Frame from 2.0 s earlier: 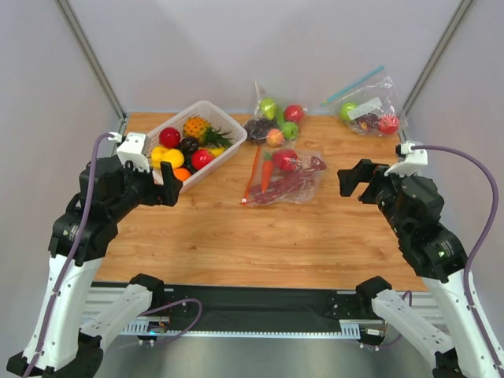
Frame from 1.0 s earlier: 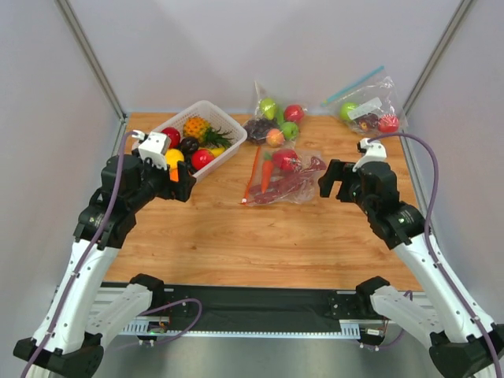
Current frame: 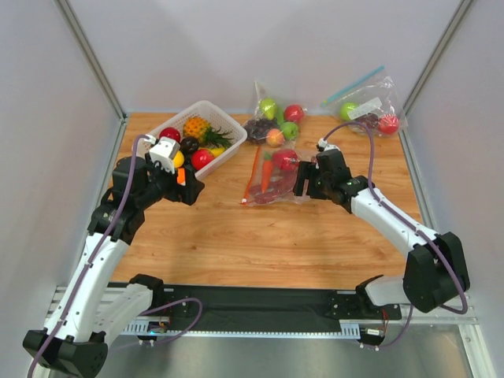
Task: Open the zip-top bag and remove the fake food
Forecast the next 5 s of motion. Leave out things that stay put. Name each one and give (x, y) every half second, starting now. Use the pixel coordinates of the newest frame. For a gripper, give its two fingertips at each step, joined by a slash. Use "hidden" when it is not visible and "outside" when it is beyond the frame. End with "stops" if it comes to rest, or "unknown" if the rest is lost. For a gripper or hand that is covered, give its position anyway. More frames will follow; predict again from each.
clear bag with orange zipper: (283, 177) (283, 177) (281, 178) (280, 182) (289, 193) (294, 200) (294, 202) (300, 204) (303, 205) (306, 206) (307, 206)
red toy lobster: (287, 185) (287, 185) (286, 186) (284, 190) (291, 198) (296, 205) (297, 206) (302, 208) (304, 208) (307, 209) (308, 209)
orange toy carrot: (266, 172) (266, 172) (266, 172) (269, 179) (278, 194) (283, 204) (283, 205) (288, 205) (290, 206) (293, 207) (294, 208)
red toy apple: (286, 160) (286, 160) (286, 160) (290, 167) (302, 180) (306, 186) (307, 189) (311, 195) (313, 195) stops
robot's left gripper: (179, 175)/(203, 184) (180, 175)/(204, 185) (180, 175)/(204, 185) (180, 175)/(204, 185) (188, 178)/(210, 189) (228, 212)/(246, 223) (242, 214)/(261, 227) (250, 215)/(259, 222) (249, 219)/(262, 231) (254, 221)/(260, 227) (257, 228)/(258, 230)
robot's right gripper: (295, 188)/(317, 191) (298, 190)/(316, 192) (299, 193)/(309, 194) (304, 192)/(304, 192) (311, 180)/(311, 180) (316, 185)/(316, 185) stops

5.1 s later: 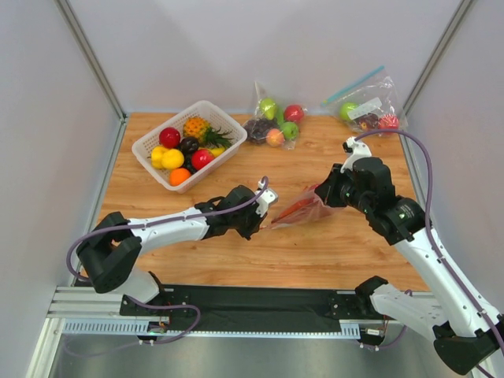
clear bag with orange zipper: (307, 206) (305, 219) (292, 221) (291, 223) (290, 227) (288, 229) (282, 251) (280, 260) (278, 264) (282, 257) (277, 242)
red toy lobster: (309, 209) (309, 228) (295, 228) (292, 229) (291, 231) (288, 234) (278, 255) (275, 264) (271, 266) (275, 259) (274, 249)
orange toy carrot: (295, 208) (289, 206) (274, 207) (271, 211) (270, 215) (267, 216) (264, 240) (258, 248) (250, 252) (260, 248) (265, 240)
red toy apple: (316, 197) (308, 202) (289, 207) (286, 212) (286, 219) (283, 225) (269, 247) (260, 252) (254, 252) (256, 249) (250, 243)
robot's left gripper: (258, 230)/(258, 230) (257, 223)/(257, 223) (251, 214)/(251, 214) (252, 211)/(252, 211) (253, 211)/(253, 211) (241, 205)/(249, 220) (248, 211)/(252, 231) (256, 218)/(258, 238) (261, 228)/(261, 234) stops
robot's right gripper: (316, 189)/(316, 189) (316, 188)/(316, 188) (281, 209)/(295, 199) (256, 226)/(270, 209) (257, 217)/(260, 214) (263, 213)/(263, 213) (259, 234)/(259, 234) (259, 239)/(259, 239) (259, 238)/(259, 237) (262, 233)/(262, 233) (272, 224)/(272, 224)

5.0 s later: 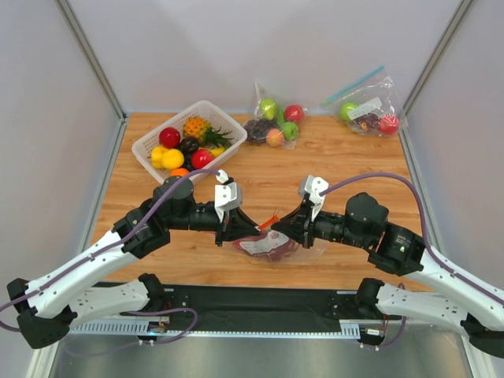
clear bag with orange zipper: (276, 241) (275, 237) (271, 232) (271, 225) (270, 221) (270, 213) (272, 204) (268, 209) (268, 219) (270, 225) (271, 227)
red toy lobster: (273, 248) (273, 246) (272, 242) (273, 236) (272, 230) (273, 222) (277, 214) (272, 215) (272, 221) (273, 225) (274, 227)
orange toy carrot: (265, 239) (266, 235) (265, 232) (263, 226) (265, 221) (266, 214) (271, 203) (264, 212) (263, 222) (265, 227) (265, 229)
red toy apple: (249, 243) (246, 243) (245, 247) (248, 243) (252, 238) (255, 231) (263, 224) (265, 231) (269, 238) (272, 243) (272, 245)
robot's left gripper: (261, 231)/(261, 232) (257, 233)/(257, 233) (252, 232)/(252, 233) (245, 233)/(245, 234) (238, 233)/(238, 234) (234, 232)/(235, 233) (249, 218)/(250, 219) (260, 216)/(260, 217) (264, 219)/(265, 220) (264, 220)/(265, 221) (267, 224)/(268, 225)
robot's right gripper: (272, 223)/(272, 223) (279, 216)/(279, 216) (288, 201)/(288, 201) (292, 188)/(292, 188) (293, 179)/(293, 179) (294, 172)/(294, 172) (300, 165)/(316, 161) (284, 185)/(299, 182) (269, 186)/(286, 182) (259, 199)/(274, 192) (263, 202)/(269, 199)

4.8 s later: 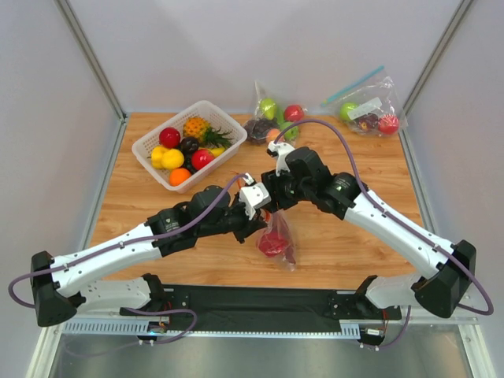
clear bag with orange zipper: (270, 226) (272, 228) (276, 227) (281, 233) (283, 234) (290, 208) (294, 217) (296, 223) (297, 227) (297, 228) (296, 232)
red toy lobster: (273, 226) (274, 228) (276, 221) (281, 228) (283, 230) (291, 205) (296, 215) (298, 221) (298, 223) (298, 224) (298, 228)
orange toy carrot: (265, 228) (265, 231) (265, 233) (268, 237) (271, 240) (275, 217) (286, 222) (293, 227) (295, 229) (294, 231) (294, 236)
red toy apple: (272, 244) (272, 246) (282, 247) (286, 253) (291, 256) (297, 235) (306, 238) (312, 242) (313, 243) (313, 244) (310, 247)
robot's left gripper: (266, 223)/(267, 224) (262, 217)/(268, 226) (228, 191)/(248, 202) (240, 205)/(259, 210) (259, 210)/(259, 210) (270, 186)/(270, 186) (264, 203)/(264, 203) (239, 211)/(250, 214) (255, 205)/(268, 208) (261, 216)/(277, 215) (260, 216)/(278, 213)
robot's right gripper: (260, 204)/(272, 198) (267, 200)/(267, 200) (275, 199)/(275, 199) (277, 205)/(277, 205) (286, 201)/(286, 201) (312, 182)/(312, 182) (313, 191)/(313, 191) (299, 202)/(299, 202) (291, 208)/(291, 208) (289, 210)/(289, 210) (286, 215)/(286, 215)

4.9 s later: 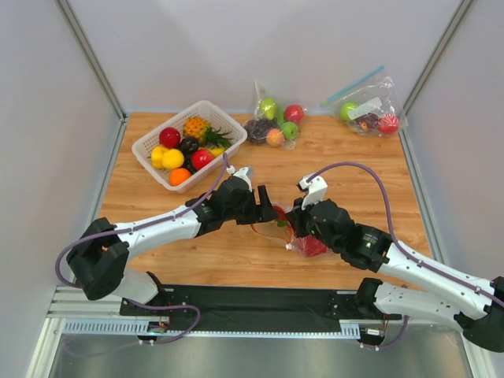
clear bag with orange zipper: (296, 230) (298, 253) (300, 264) (301, 263) (301, 263) (301, 262) (303, 264) (304, 266) stops
red toy lobster: (298, 225) (298, 249) (299, 260) (300, 261) (301, 261) (302, 261) stops
orange toy carrot: (294, 232) (298, 266) (304, 282) (306, 283) (307, 283) (307, 283) (309, 284) stops
red toy apple: (312, 244) (295, 270) (292, 280) (294, 280) stops
robot's left gripper: (259, 217)/(277, 215) (273, 211)/(278, 210) (279, 217)/(279, 217) (276, 223)/(284, 222) (270, 221)/(278, 221) (270, 235)/(279, 235) (269, 238)/(283, 238) (284, 234)/(284, 234) (276, 226)/(276, 226) (276, 222)/(279, 221) (286, 232)/(293, 231)
robot's right gripper: (286, 214)/(286, 214) (285, 217)/(285, 217) (286, 220)/(286, 220) (287, 219)/(287, 219) (285, 219)/(285, 219) (282, 218)/(282, 218) (278, 220)/(278, 220) (281, 221)/(281, 221) (286, 218)/(286, 218) (289, 221)/(289, 221) (294, 230)/(295, 229)

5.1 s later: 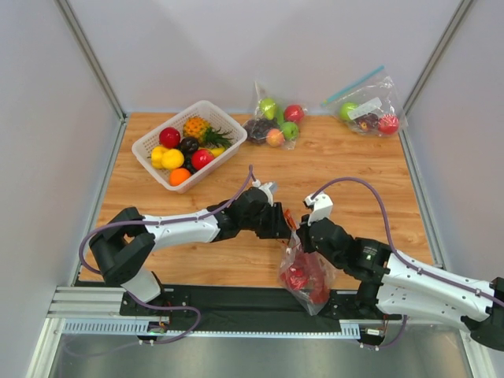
clear bag with orange zipper: (306, 267) (306, 269) (303, 272) (294, 268) (269, 245) (263, 248) (259, 247) (257, 245) (258, 243) stops
red toy lobster: (306, 261) (307, 262) (303, 262) (293, 255) (269, 234) (266, 237) (261, 233) (255, 228) (248, 221) (243, 213) (241, 207)
orange toy carrot: (310, 287) (310, 287) (305, 291) (296, 286) (285, 266) (280, 270) (275, 268) (271, 264) (267, 254) (265, 252) (263, 252)
red toy apple: (295, 278) (295, 280) (288, 280) (279, 275) (267, 262) (262, 268) (257, 267) (252, 264) (246, 257) (244, 254) (244, 253)
robot's left gripper: (285, 236)/(293, 235) (287, 240)/(300, 239) (294, 241)/(300, 240) (288, 232)/(289, 232) (267, 209)/(269, 209) (264, 213)/(266, 213) (261, 211)/(263, 211) (252, 206)/(253, 207) (241, 201)/(243, 201) (232, 197)/(234, 197) (233, 189)/(235, 189)
robot's right gripper: (297, 231)/(297, 231) (300, 233)/(300, 233) (297, 234)/(297, 234) (301, 231)/(304, 230) (281, 241)/(300, 230) (270, 257)/(284, 242) (269, 261)/(272, 257) (272, 248)/(272, 248) (281, 239)/(281, 239) (286, 237)/(286, 237) (286, 239)/(286, 239)

